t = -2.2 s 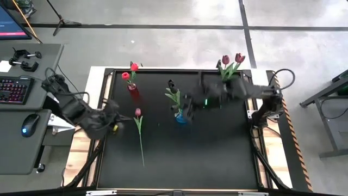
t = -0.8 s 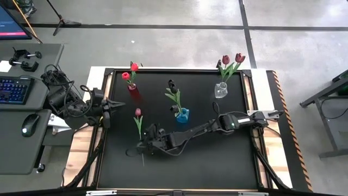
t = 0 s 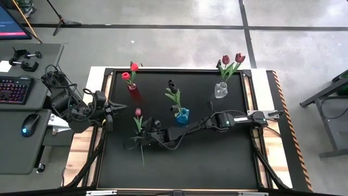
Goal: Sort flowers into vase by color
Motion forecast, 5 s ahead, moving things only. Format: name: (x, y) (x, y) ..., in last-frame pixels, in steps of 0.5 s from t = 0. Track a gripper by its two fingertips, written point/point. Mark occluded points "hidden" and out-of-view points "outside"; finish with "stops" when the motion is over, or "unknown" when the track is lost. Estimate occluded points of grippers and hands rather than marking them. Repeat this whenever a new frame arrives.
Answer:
dark pink tulip with green stem: (139, 134) (137, 134) (137, 134) (137, 133) (137, 133) (137, 133) (138, 133) (146, 140) stops
right gripper: (133, 143)/(133, 137) (134, 141)/(134, 138) (134, 139)/(134, 137) (134, 137)/(134, 135) (134, 139)/(136, 133) (134, 142)/(137, 131) (136, 145)/(140, 133) (145, 152)/(146, 140) (147, 152)/(147, 143) (147, 150)/(148, 144) (147, 147)/(148, 145)

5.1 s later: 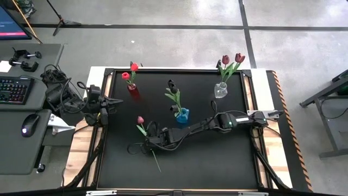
dark pink tulip with green stem: (148, 142) (158, 150) (205, 170) (232, 155) (221, 90) (239, 63) (234, 61) (230, 61) (230, 63) (229, 66) (230, 77)
left gripper: (123, 101)/(123, 100) (116, 91)/(116, 90) (113, 83)/(113, 82) (112, 76)/(111, 75) (113, 75)/(113, 73) (114, 74)/(113, 73) (114, 74)/(113, 73) (114, 73)/(114, 72) (114, 73)/(114, 72) (114, 73)/(114, 72) (112, 72)/(111, 70)
right gripper: (147, 147)/(148, 145) (155, 151)/(156, 150) (198, 169)/(199, 168) (226, 154)/(227, 152) (221, 94)/(221, 93) (234, 71)/(235, 70) (231, 66)/(232, 65) (229, 64)/(231, 63) (229, 64)/(231, 63) (229, 65)/(231, 64) (227, 76)/(233, 71)

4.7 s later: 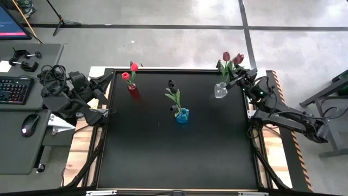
left gripper: (114, 73)/(114, 72) (110, 70)/(109, 69) (109, 69)/(108, 68) (122, 88)/(121, 87) (132, 103)/(132, 102) (133, 102)/(133, 101) stops
right gripper: (229, 70)/(231, 68) (226, 79)/(234, 72) (238, 85)/(244, 76) (225, 95)/(229, 89) (215, 105)/(216, 102) (214, 112)/(214, 110) (214, 118)/(214, 117) (218, 117)/(218, 116) (218, 120)/(218, 119) stops

